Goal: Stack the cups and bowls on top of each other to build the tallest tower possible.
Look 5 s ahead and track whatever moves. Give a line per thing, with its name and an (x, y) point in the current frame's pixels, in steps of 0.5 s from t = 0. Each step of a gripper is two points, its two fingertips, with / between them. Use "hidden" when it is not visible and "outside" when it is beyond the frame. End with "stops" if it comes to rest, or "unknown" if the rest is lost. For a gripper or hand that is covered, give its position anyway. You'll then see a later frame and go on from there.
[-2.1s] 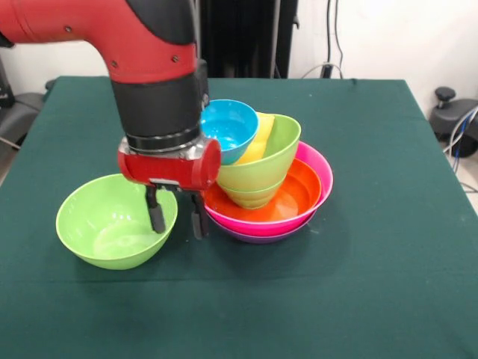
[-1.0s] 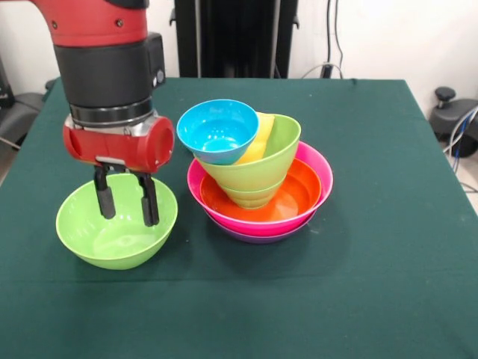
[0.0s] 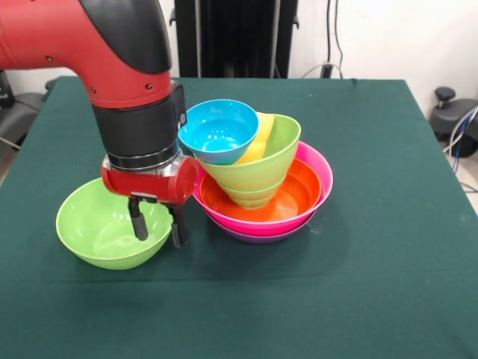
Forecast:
large green bowl: (116, 221) (116, 221) (116, 221) (116, 221) (116, 221) (116, 221) (115, 223) (104, 233) (99, 233) (97, 199) (78, 119)
robot gripper: (143, 239)/(181, 246) (149, 244)/(186, 251) (149, 246)/(186, 255) (148, 247)/(185, 257) (145, 247)/(182, 256) (141, 248)/(179, 255) (144, 248)/(170, 254) (150, 249)/(162, 252) (140, 239)/(153, 242) (113, 170)/(127, 173) (88, 68)/(104, 72)

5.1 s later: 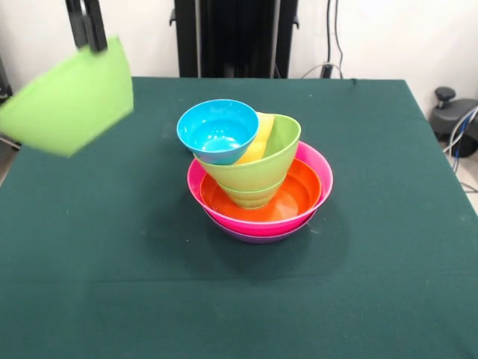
large green bowl: (74, 101) (80, 44) (130, 29) (174, 35) (187, 42) (196, 46) (202, 39) (206, 50) (205, 52) (200, 67) (129, 137)

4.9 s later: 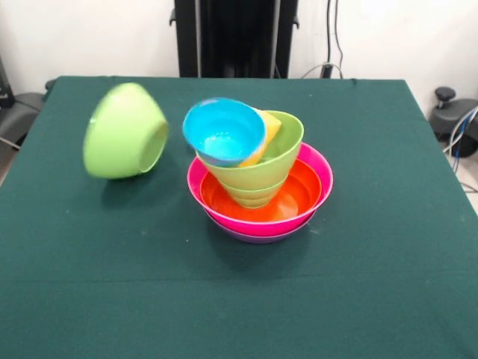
large green bowl: (124, 132) (146, 155) (147, 154) (147, 154) (147, 154) (147, 154) (147, 154) (147, 154) (143, 153) (136, 147) (125, 139)
small blue bowl: (224, 132) (208, 131) (208, 131) (218, 132) (216, 132) (211, 132) stops
robot gripper: outside outside outside (152, 7)/(190, 13) (108, 46)/(143, 53) (96, 87)/(131, 92) (120, 111)/(154, 114) (121, 117)/(154, 121) (123, 124)/(155, 126) (116, 126)/(147, 129) (90, 120)/(119, 123)

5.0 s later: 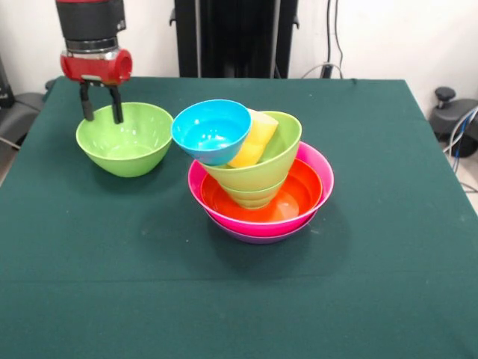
large green bowl: (125, 139) (125, 139) (125, 139) (125, 139) (125, 139) (125, 139) (125, 139) (123, 139) (121, 139) (117, 139) (114, 138)
robot gripper: (90, 120)/(119, 123) (79, 115)/(110, 118) (83, 119)/(115, 122) (102, 132)/(133, 134) (86, 120)/(115, 122) (58, 95)/(90, 98) (72, 107)/(101, 110) (86, 133)/(114, 135) (92, 139)/(120, 141) (53, 115)/(81, 118) (22, 96)/(50, 100)

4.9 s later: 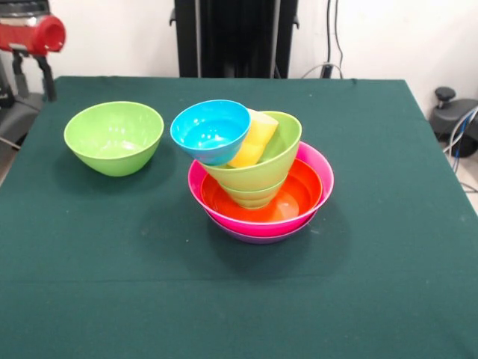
large green bowl: (114, 138) (114, 138) (114, 138) (114, 138) (114, 138) (112, 138) (110, 139) (110, 141) (114, 143) (118, 141) (111, 102)
robot gripper: (24, 96)/(52, 100) (16, 96)/(45, 101) (41, 117)/(69, 119) (47, 126)/(74, 127) (49, 134)/(75, 135) (49, 135)/(76, 137) (64, 142)/(91, 144) (78, 147)/(100, 149) (85, 148)/(96, 150) (84, 144)/(96, 145) (72, 102)/(83, 104)

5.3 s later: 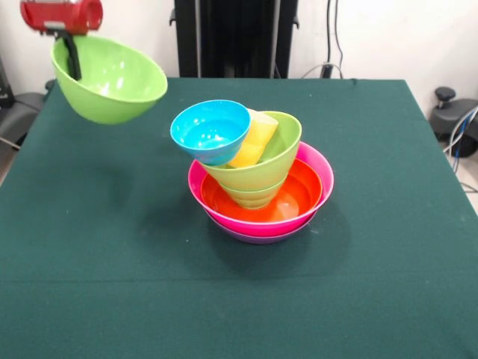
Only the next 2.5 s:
large green bowl: (108, 79) (138, 19) (180, 8) (209, 29) (218, 56) (216, 63)
robot gripper: (64, 78)/(76, 79) (88, 12)/(102, 9) outside (152, 28)/(166, 18) (167, 62)/(182, 49) (167, 69)/(182, 60)

